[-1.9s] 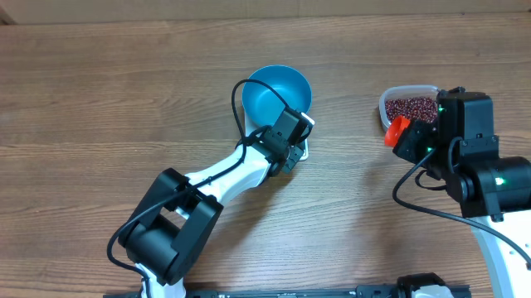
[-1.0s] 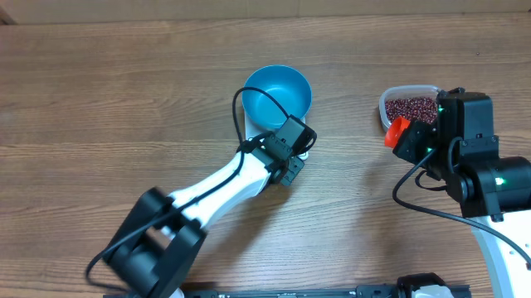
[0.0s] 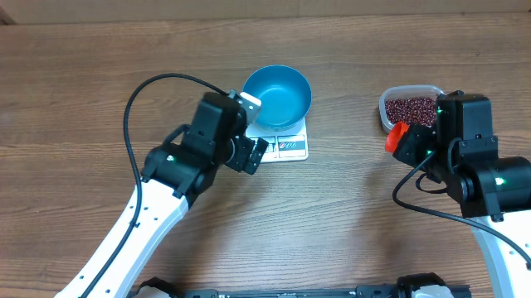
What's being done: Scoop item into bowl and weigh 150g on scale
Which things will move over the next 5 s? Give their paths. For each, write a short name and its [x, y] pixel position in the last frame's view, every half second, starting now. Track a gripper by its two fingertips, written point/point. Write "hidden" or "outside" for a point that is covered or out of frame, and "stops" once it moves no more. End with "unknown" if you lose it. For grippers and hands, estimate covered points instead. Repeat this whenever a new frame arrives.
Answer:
orange measuring scoop: [400, 138] [400, 139] [400, 140] [405, 132] [420, 119] [441, 114] [438, 107] [431, 110] [428, 112] [424, 112] [419, 114]
robot's left gripper: [218, 123]/[258, 143] [231, 108]/[268, 133] stops
robot's right gripper: [406, 142]/[406, 142] [406, 143]/[406, 143] [406, 143]/[406, 143] [409, 141]/[409, 141] [418, 121]/[418, 121] [452, 117]/[452, 117] [444, 106]/[444, 106] [438, 111]/[438, 111] [432, 116]/[433, 116] [428, 118]/[428, 118] [419, 124]/[419, 124]

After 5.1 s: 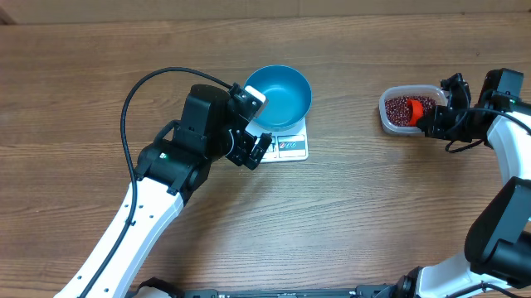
orange measuring scoop: [418, 114] [417, 113] [412, 113] [410, 112] [407, 112] [407, 111] [408, 111] [409, 110] [412, 108] [414, 106] [415, 98]
robot's right gripper: [418, 124]/[418, 124] [416, 124]/[416, 124] [412, 123]/[412, 123] [411, 122]/[411, 122] [406, 124]/[406, 124] [412, 125]/[412, 125] [413, 123]/[413, 123] [419, 120]/[419, 120] [418, 122]/[418, 122] [426, 120]/[426, 120] [427, 113]/[427, 113]

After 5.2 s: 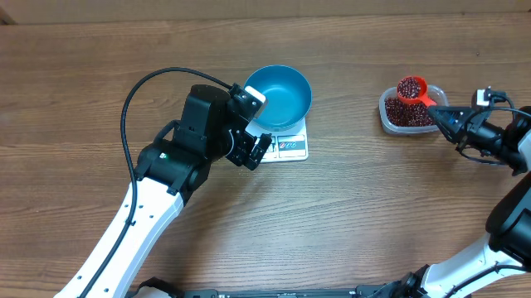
orange measuring scoop: [416, 93] [379, 86] [343, 79] [306, 71] [301, 65] [302, 77] [297, 92] [292, 94] [289, 90] [288, 86] [295, 77]
robot's right gripper: [427, 110]/[427, 110] [392, 104]/[391, 104] [353, 96]/[353, 96] [324, 85]/[324, 85] [320, 80]/[320, 80] [319, 91]/[319, 91] [311, 106]/[311, 106] [307, 107]/[307, 107] [308, 105]/[308, 105] [307, 98]/[307, 98] [307, 95]/[307, 95]

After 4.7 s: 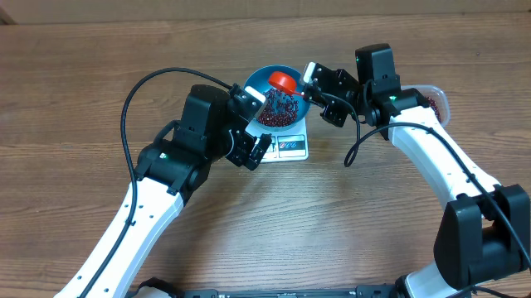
orange measuring scoop: [287, 84] [300, 72] [339, 77] [384, 85] [430, 94] [428, 98] [421, 103] [414, 106] [410, 110] stops
robot's right gripper: [307, 96]/[307, 96] [313, 89]/[313, 89] [391, 94]/[391, 94] [434, 108]/[434, 108] [434, 117]/[434, 117] [433, 121]/[433, 121] [426, 127]/[426, 127] [409, 127]/[409, 127] [410, 124]/[410, 124] [403, 126]/[403, 126] [404, 124]/[404, 124]

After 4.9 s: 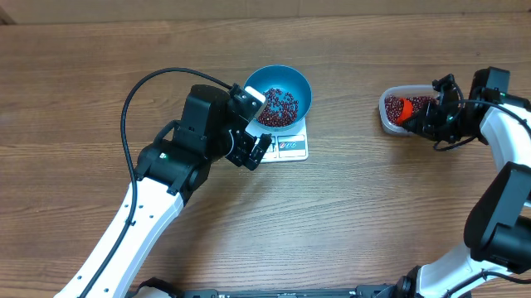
orange measuring scoop: [407, 113] [409, 110] [422, 106] [399, 94] [376, 82] [344, 76] [299, 79] [279, 84] [276, 84] [284, 80] [289, 77]
robot's right gripper: [404, 125]/[404, 125] [414, 122]/[414, 122] [428, 120]/[428, 120] [428, 111]/[428, 111] [409, 99]/[409, 99] [355, 91]/[355, 91] [311, 93]/[311, 93] [294, 100]/[294, 100] [294, 99]/[294, 99] [305, 94]/[305, 94] [307, 94]/[307, 94]

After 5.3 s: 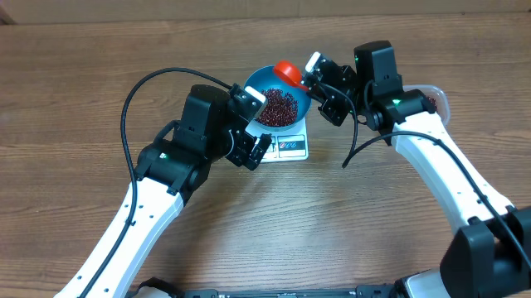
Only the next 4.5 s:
orange measuring scoop: [291, 75] [348, 80] [405, 84] [434, 92] [420, 106] [407, 107] [404, 112] [406, 115] [406, 115] [415, 112]
robot's right gripper: [311, 91]/[311, 91] [356, 92]/[356, 92] [429, 110]/[429, 110] [431, 120]/[431, 120] [417, 131]/[417, 131] [400, 129]/[400, 129] [397, 127]/[397, 127] [410, 126]/[410, 126] [409, 127]/[409, 127] [423, 124]/[423, 124]

